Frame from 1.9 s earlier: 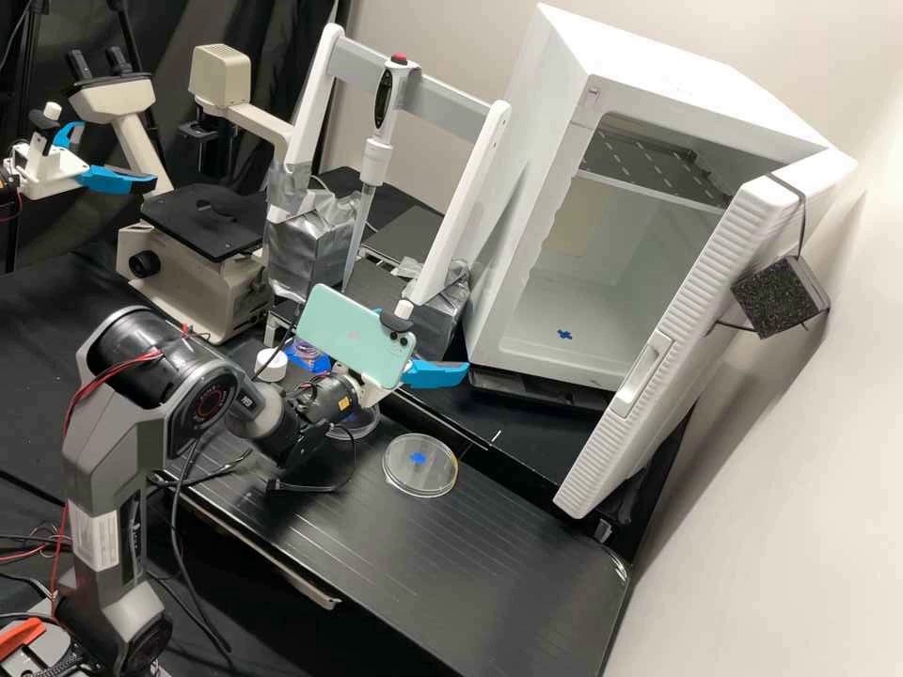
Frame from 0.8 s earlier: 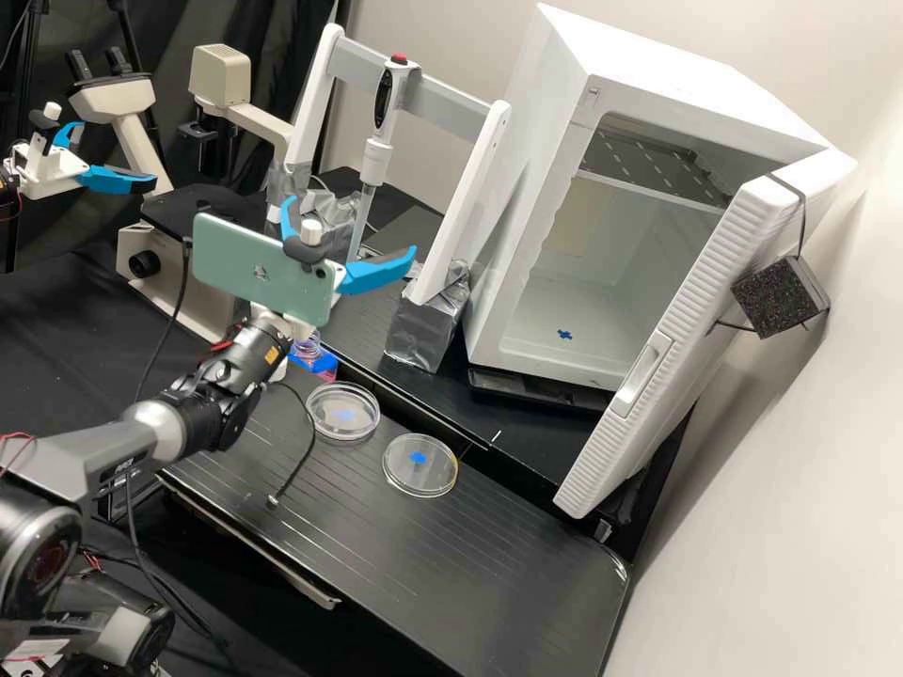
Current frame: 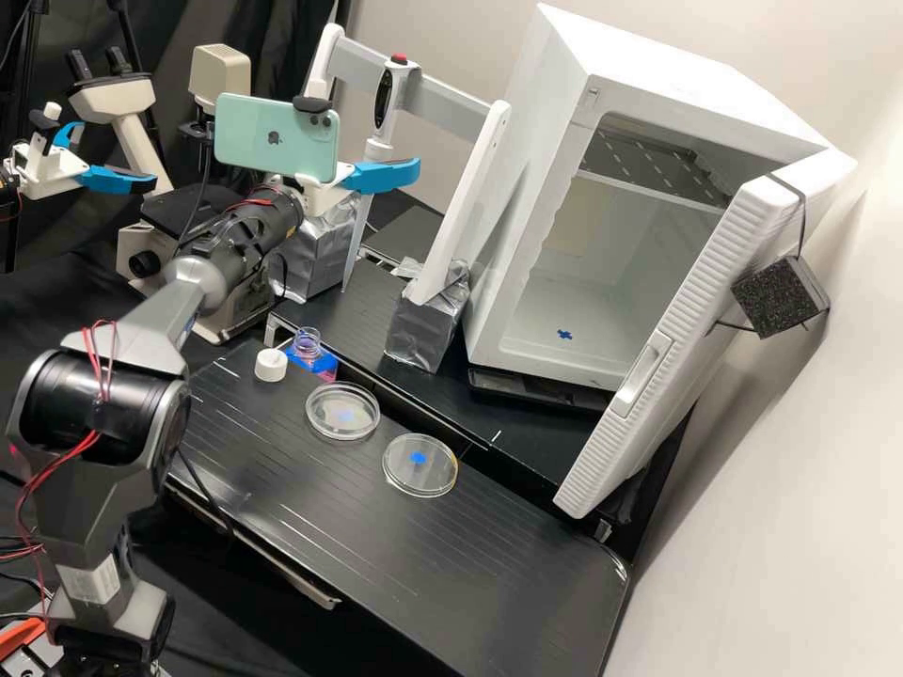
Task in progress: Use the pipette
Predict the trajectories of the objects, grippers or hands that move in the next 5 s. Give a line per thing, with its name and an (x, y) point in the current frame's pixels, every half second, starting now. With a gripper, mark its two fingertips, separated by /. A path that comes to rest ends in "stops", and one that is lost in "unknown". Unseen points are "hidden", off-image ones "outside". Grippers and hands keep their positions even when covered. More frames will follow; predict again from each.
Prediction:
robot's right gripper: (414, 166)/(309, 140) (438, 166)/(337, 139) (415, 157)/(384, 148) (415, 160)/(385, 151) (415, 163)/(385, 154) (415, 164)/(385, 155) (412, 158)/(381, 149) (398, 153)/(367, 142) (408, 133)/(376, 120) (400, 154)/(368, 138) (431, 213)/(405, 190)

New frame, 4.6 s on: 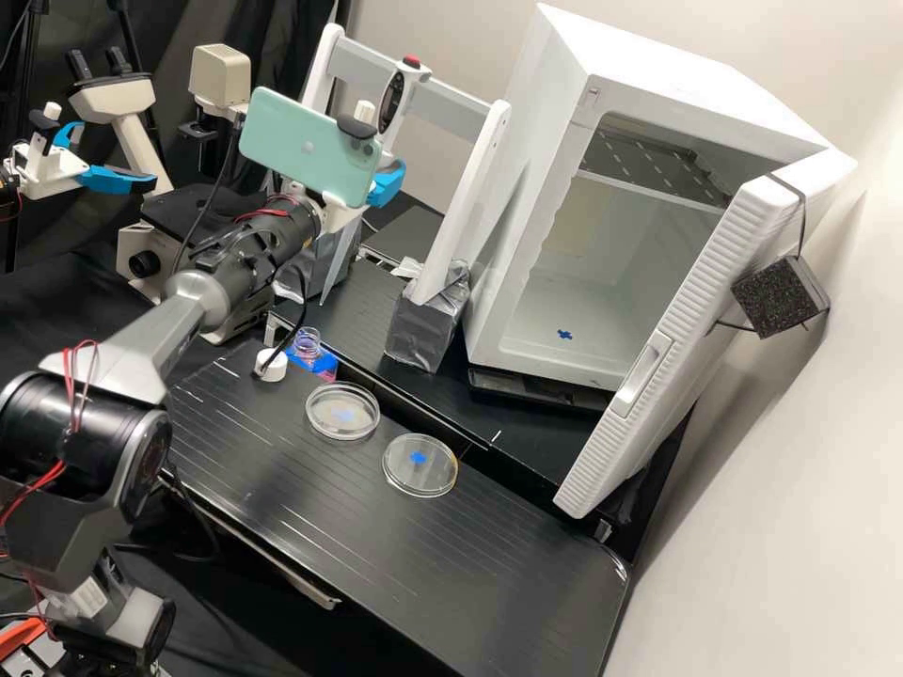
white pipette with red button: (375, 168) (376, 178) (378, 188) (378, 201) (378, 218) (376, 232) (362, 235) (345, 239) (336, 245) (334, 251) (332, 257)
robot's right gripper: (404, 170)/(372, 152) (428, 214)/(401, 190) (413, 191)/(386, 164) (400, 212)/(374, 187) (401, 232)/(377, 208) (406, 244)/(384, 218) (385, 239)/(362, 215) (369, 249)/(345, 227) (361, 250)/(336, 228) (362, 257)/(338, 237) (356, 268)/(331, 250)

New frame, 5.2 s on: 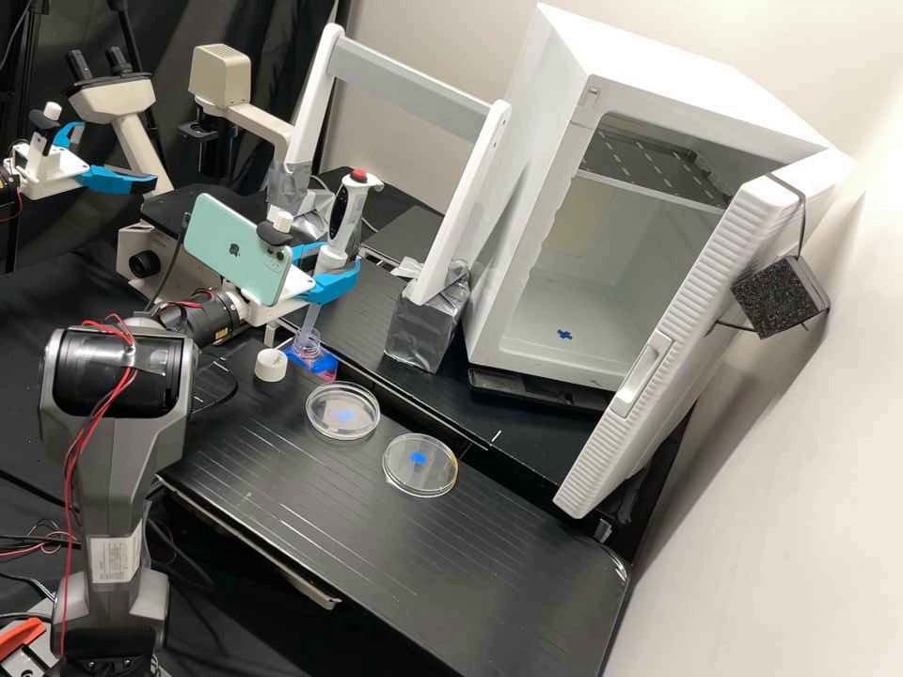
white pipette with red button: (332, 259) (338, 241) (361, 246) (395, 266) (404, 281) (385, 285) (379, 251) (368, 174) (363, 131) (369, 137) (375, 143)
robot's right gripper: (356, 268)/(331, 249) (358, 259)/(332, 240) (377, 222)/(350, 198) (433, 247)/(406, 216) (432, 281)/(399, 251) (422, 289)/(387, 263) (405, 274)/(369, 249) (392, 183)/(356, 166) (388, 108)/(352, 96) (390, 128)/(357, 116) (407, 126)/(375, 114)

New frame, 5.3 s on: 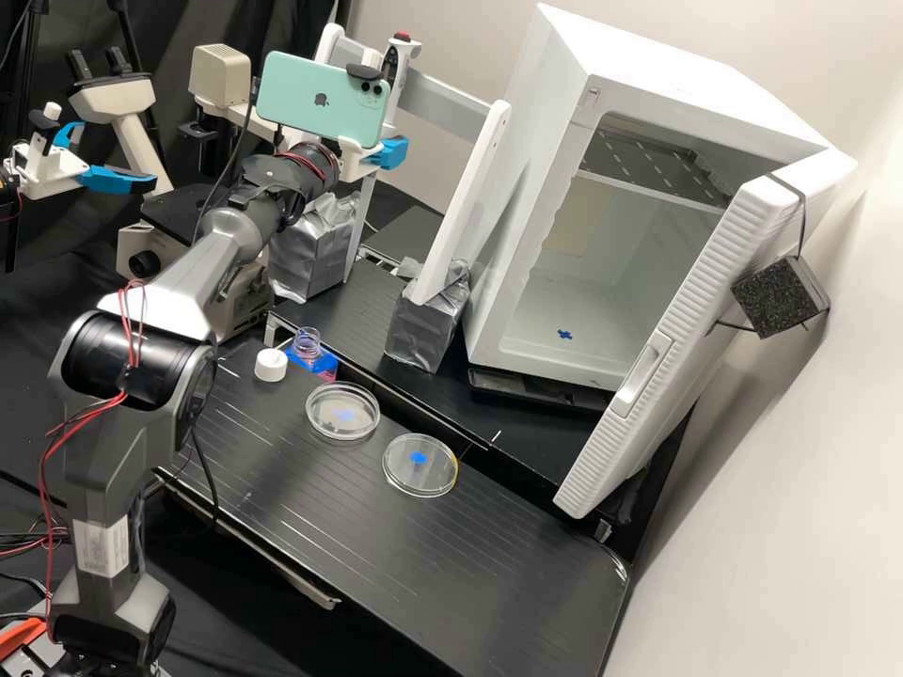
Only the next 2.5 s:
robot's right gripper: (406, 138)/(375, 126) (404, 158)/(373, 147) (428, 183)/(329, 145) (417, 196)/(318, 161) (435, 233)/(334, 183) (423, 277)/(310, 216)

